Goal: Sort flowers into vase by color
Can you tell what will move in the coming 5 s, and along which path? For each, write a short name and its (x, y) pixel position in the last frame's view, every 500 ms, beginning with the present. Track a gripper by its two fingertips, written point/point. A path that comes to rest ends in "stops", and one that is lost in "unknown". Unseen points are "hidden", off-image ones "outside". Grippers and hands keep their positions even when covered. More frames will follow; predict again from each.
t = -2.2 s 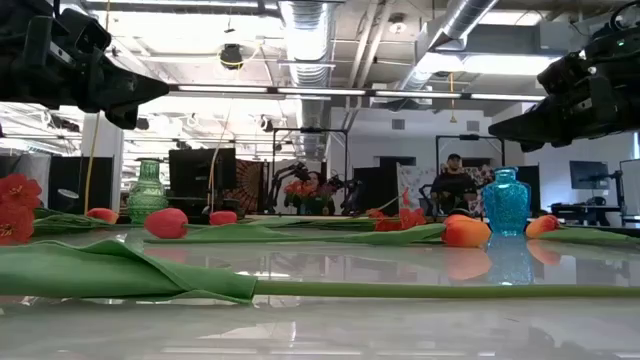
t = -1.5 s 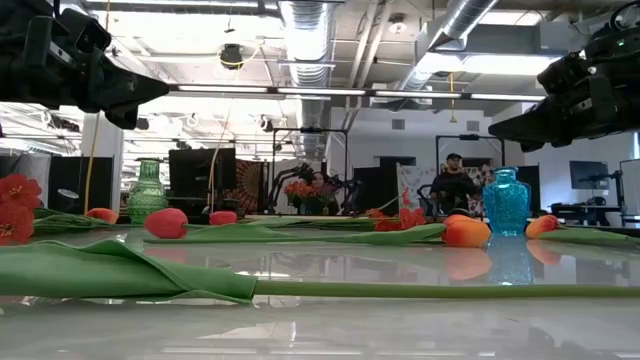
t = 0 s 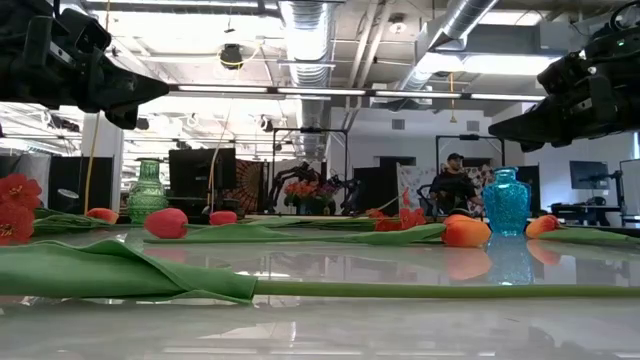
small orange tulip: (588, 233) (588, 233) (588, 233) (588, 233) (588, 233) (588, 233) (588, 233) (588, 233) (584, 233) (574, 234) (508, 179)
robot's left gripper: (165, 92)/(165, 92) (166, 92)/(166, 92) (165, 77)/(165, 77) (177, 45)/(177, 45) (218, 19)/(218, 19) (254, 11)/(254, 11) (276, 32)/(278, 15) (280, 27)/(285, 7) (276, 35)/(282, 16) (272, 42)/(279, 23) (272, 42)/(279, 23)
robot's right gripper: (489, 136)/(488, 137) (489, 136)/(488, 137) (484, 107)/(483, 108) (476, 53)/(476, 55) (464, 59)/(465, 61) (535, 102)/(539, 104) (588, 149)/(620, 152) (604, 210)/outside (613, 249)/outside (624, 248)/(625, 248) (482, 176)/(484, 176)

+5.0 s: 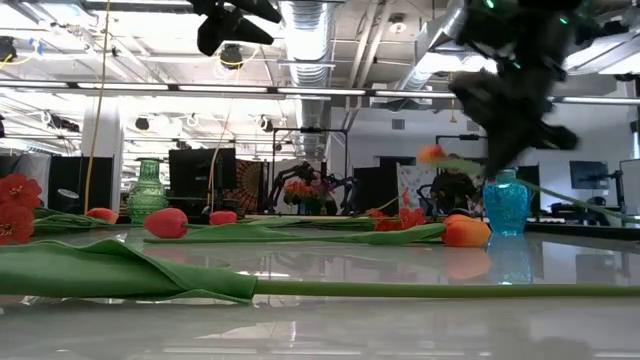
small orange tulip: (508, 179) (435, 109) (462, 88) (475, 84) (479, 91) (482, 96) (483, 110) (484, 124) (484, 133) stops
robot's left gripper: (272, 42)/(279, 23) (269, 47)/(275, 29) (264, 55)/(273, 38) (261, 58)/(272, 42) (260, 58)/(272, 43) (260, 58)/(272, 43) (261, 58)/(272, 42) (261, 58)/(272, 42) (261, 57)/(272, 42) (262, 55)/(271, 39) (226, 92)/(236, 79)
robot's right gripper: (482, 176)/(484, 176) (421, 101)/(422, 102) (455, 78)/(456, 78) (469, 80)/(471, 80) (474, 90)/(475, 90) (476, 92)/(477, 92) (478, 110)/(480, 110) (477, 123)/(481, 123) (483, 132)/(495, 130) (500, 125)/(517, 125) (462, 93)/(474, 105)

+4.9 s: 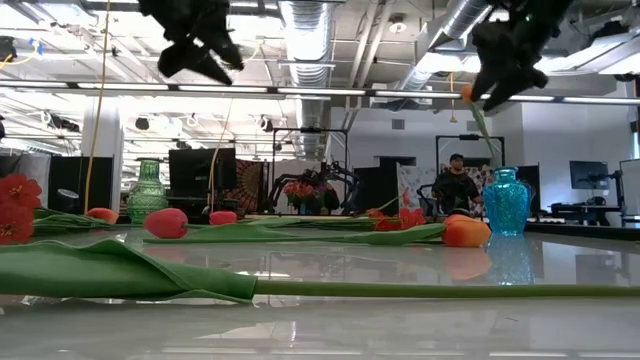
large orange tulip: (350, 236) (350, 236) (350, 236) (350, 236) (350, 236) (358, 152) (302, 79) (268, 36) hidden hidden (286, 3)
robot's left gripper: (230, 84)/(240, 71) (239, 119)/(244, 107) (291, 173)/(289, 164) (313, 242)/(315, 241) (313, 249)/(313, 250) (328, 154)/(328, 154) (267, 88)/(267, 88) outside outside outside outside
robot's right gripper: (469, 102)/(484, 112) (440, 31)/(443, 56) (445, 19)/(447, 46) (461, 25)/(456, 49) (465, 29)/(459, 52) (455, 25)/(453, 48) (442, 39)/(448, 58) (374, 9)/(382, 34) outside outside outside

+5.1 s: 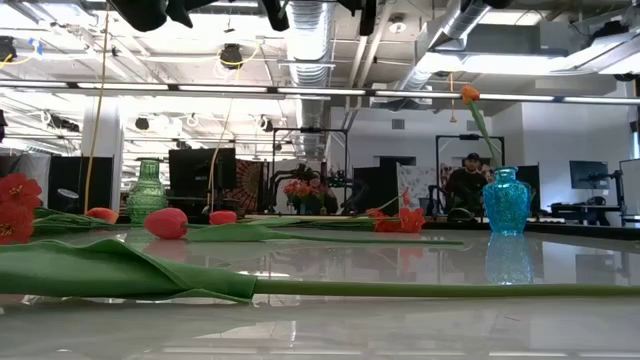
large orange tulip: (286, 3) (289, 4) (317, 8) (333, 12) (332, 13) (331, 14) (332, 14) (333, 16) (334, 17) (362, 18) (423, 22)
robot's left gripper: outside outside outside (334, 3)/outside (335, 7)/outside (334, 26)/(334, 7) (334, 22)/(335, 10) (344, 18)/(345, 7) (343, 16)/(343, 15) (356, 13)/(356, 13) (443, 28)/(443, 28)
robot's right gripper: outside outside outside/(316, 1) (328, 15)/(328, 16) (327, 14)/(327, 16) (325, 25)/(325, 26) (326, 28)/(326, 30) (327, 32)/(327, 34) (327, 27)/(328, 35) (389, 40)/(395, 63) (482, 56)/(488, 73)

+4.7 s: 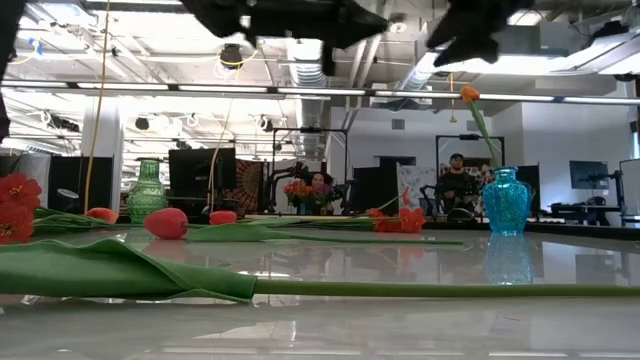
large orange tulip: (380, 18) (452, 25) (454, 55) (467, 39) (472, 32) (476, 31) (485, 36) (500, 53) (509, 77) (505, 85) (492, 92)
robot's left gripper: (390, 24)/(390, 24) (470, 32)/(470, 32) (469, 74)/(469, 74) (474, 27)/(474, 27) (478, 22)/(478, 22) (478, 23)/(478, 23) (465, 64)/(469, 55) (447, 76)/(445, 60) (451, 73)/(450, 57) stops
robot's right gripper: (427, 50)/(433, 70) (517, 60)/(524, 77) (532, 53)/(541, 71) (504, 44)/(515, 48) (471, 50)/(480, 55) (472, 59)/(475, 61) (482, 57)/(482, 57) (496, 87)/(496, 87) (501, 110)/(502, 110) (497, 114)/(498, 114) (488, 123)/(490, 123)

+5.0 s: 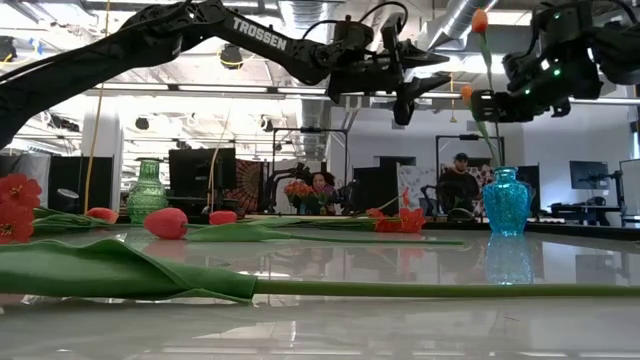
large orange tulip: (492, 92) (490, 102) (486, 103) (481, 104) (480, 106) (490, 112) (496, 111) (495, 106) (487, 112) (482, 115) (482, 115)
robot's left gripper: (451, 73)/(450, 57) (451, 73)/(450, 57) (451, 73)/(450, 57) (451, 73)/(450, 57) (451, 74)/(450, 57) (451, 74)/(450, 57) (451, 74)/(450, 57) (451, 75)/(450, 59) (447, 91)/(447, 75) (432, 94)/(434, 80) (351, 104)/(353, 93)
robot's right gripper: (488, 123)/(490, 123) (491, 133)/(494, 133) (491, 133)/(494, 133) (486, 136)/(499, 134) (482, 136)/(503, 134) (488, 126)/(509, 126) (491, 134)/(512, 135) (494, 129)/(514, 130) (496, 132)/(515, 135) (497, 113)/(515, 118) (493, 86)/(502, 103)

